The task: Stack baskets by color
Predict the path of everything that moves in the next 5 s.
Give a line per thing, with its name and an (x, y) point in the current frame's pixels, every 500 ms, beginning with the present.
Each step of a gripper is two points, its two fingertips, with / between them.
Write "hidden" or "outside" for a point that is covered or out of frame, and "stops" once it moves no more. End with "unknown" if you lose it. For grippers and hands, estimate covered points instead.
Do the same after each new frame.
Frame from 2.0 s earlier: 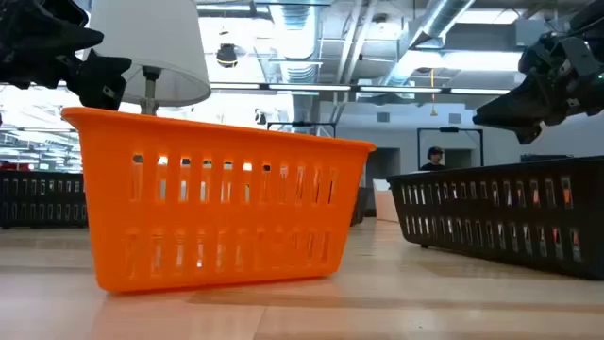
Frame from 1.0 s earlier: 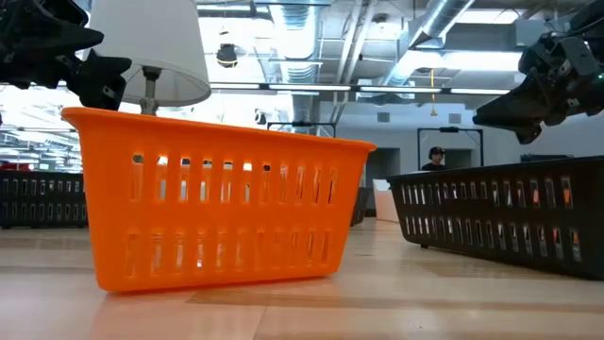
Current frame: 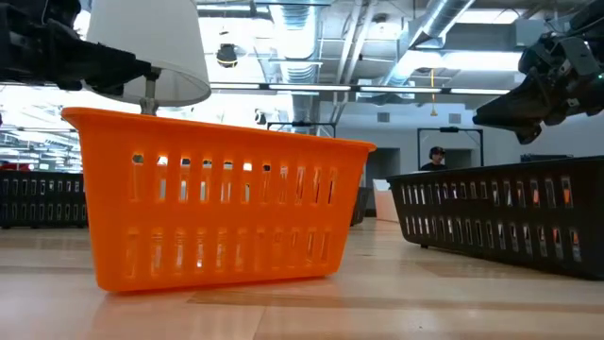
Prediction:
orange slotted basket: (547, 217) (547, 217) (547, 217) (547, 217) (547, 217) (547, 217) (547, 217) (547, 210) (493, 182) (360, 141) (336, 149)
left gripper: (135, 57)/(151, 66) (146, 8)/(156, 41) (152, 46)/(154, 73) (140, 0)/(150, 2) (153, 0)/(163, 0) (153, 0)/(162, 4) (153, 0)/(162, 7) stops
right gripper: (477, 110)/(473, 120) (473, 101)/(470, 115) (464, 73)/(465, 89) (451, 80)/(461, 90) (555, 134)/(561, 135) (582, 193)/(592, 191) (580, 204)/(589, 203) (569, 185)/(574, 185) (502, 151)/(507, 152) (381, 127)/(386, 129) (360, 134)/(365, 136)

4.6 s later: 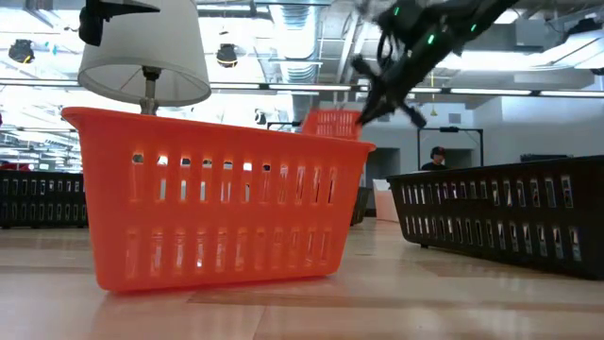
orange slotted basket: (334, 133) (336, 153) (338, 173) (340, 188) (342, 194) (344, 200) stops
right gripper: (357, 123)/(361, 125) (361, 137)/(366, 139) (365, 152)/(370, 154) (369, 160)/(375, 163) (371, 158)/(379, 163) (373, 156)/(383, 164) (388, 153)/(400, 161) (411, 150)/(424, 155) (418, 158)/(431, 160) (422, 161)/(433, 161) (458, 171)/(466, 171)

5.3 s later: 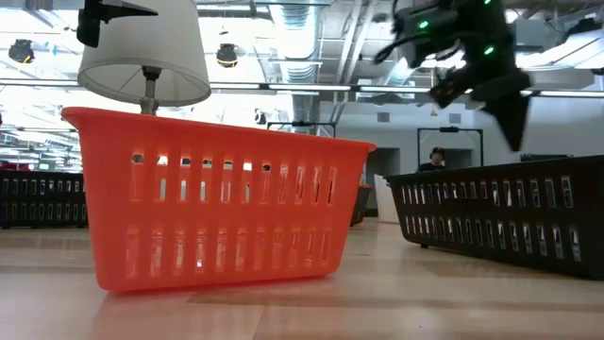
white plastic basket: (425, 199) (425, 199) (427, 199) (430, 199) (402, 173) (353, 128) (305, 84) (274, 83) (255, 111) (243, 137) (256, 149)
right gripper: (512, 150)/(518, 151) (492, 128)/(505, 127) (491, 162)/(517, 161) (489, 195)/(528, 194) (454, 181)/(491, 182) (396, 137)/(421, 139) (338, 92)/(351, 96) (303, 92)/(311, 96) (284, 121)/(292, 124) (272, 147)/(279, 151) (284, 157)/(291, 160)

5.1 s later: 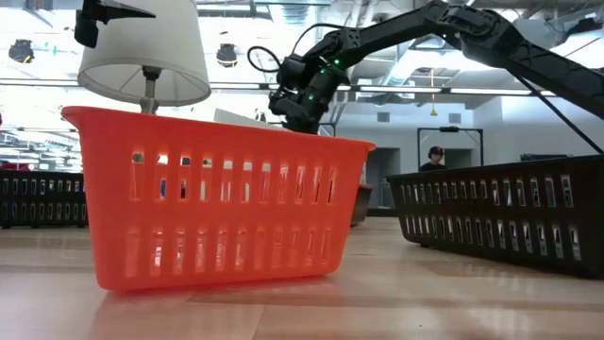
white plastic basket: (259, 151) (262, 181) stops
black slotted basket: (514, 215) (514, 215) (514, 215) (514, 215) (514, 215) (514, 215) (510, 216) (470, 107) (410, 113) (348, 153) (336, 189)
black slotted basket: (322, 206) (333, 207) (333, 207) (333, 207) (333, 207) (333, 207) (333, 207) (333, 207) (333, 207) (333, 207) (341, 208)
right gripper: (286, 159)/(293, 161) (282, 165)/(293, 168) (280, 164)/(298, 168) (321, 108)/(334, 120) (402, 104)/(422, 120) (510, 135)/(544, 154) (499, 206)/(525, 213) (464, 105)/(477, 107) (422, 113)/(430, 115) (377, 161)/(383, 162) (372, 193)/(378, 194)

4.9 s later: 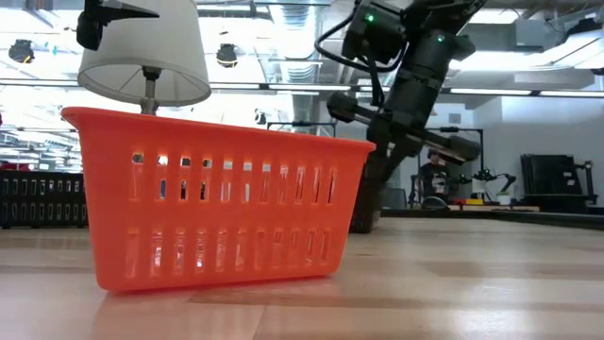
black slotted basket: (326, 189) (377, 192) (410, 194) (407, 194) (402, 201) stops
black slotted basket: (331, 208) (378, 207) (408, 206) (406, 205) stops
black slotted basket: (49, 199) (49, 199) (49, 199) (49, 199) (49, 199) (49, 199) (49, 199) (51, 195) (159, 194) (209, 199) (212, 202)
left gripper: (150, 0)/(160, 16) (150, 0)/(160, 16) (150, 0)/(160, 16) (150, 0)/(160, 16) (150, 0)/(160, 16) (146, 21)/(138, 49) (106, 146)/(83, 144) (102, 187)/(89, 187) (219, 165)/(209, 171) (355, 105)/(340, 132) (333, 52)/(314, 81)
right gripper: (364, 192)/(371, 194) (401, 197)/(408, 198) (422, 200)/(430, 200) (400, 184)/(433, 187) (398, 174)/(427, 180) (391, 131)/(418, 140) (396, 120)/(424, 130) (412, 108)/(439, 121) (435, 99)/(457, 113) (460, 97)/(479, 110) (422, 116)/(447, 130)

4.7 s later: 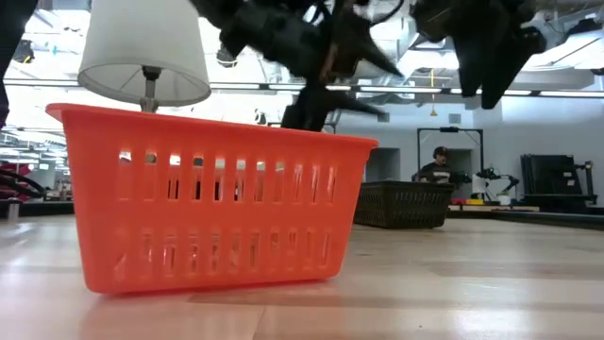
orange slotted basket: (211, 198) (211, 198) (211, 198) (221, 196) (286, 181) (302, 189) stops
left gripper: (404, 76)/(386, 114) (297, 39)/(278, 64) (191, 2)/(170, 14) (165, 0)/(145, 1) outside outside outside outside outside outside outside
right gripper: (468, 97)/(487, 110) (399, 126)/(427, 140) (330, 154)/(367, 170) (319, 191)/(337, 197) (319, 175)/(332, 179) outside outside outside outside outside outside

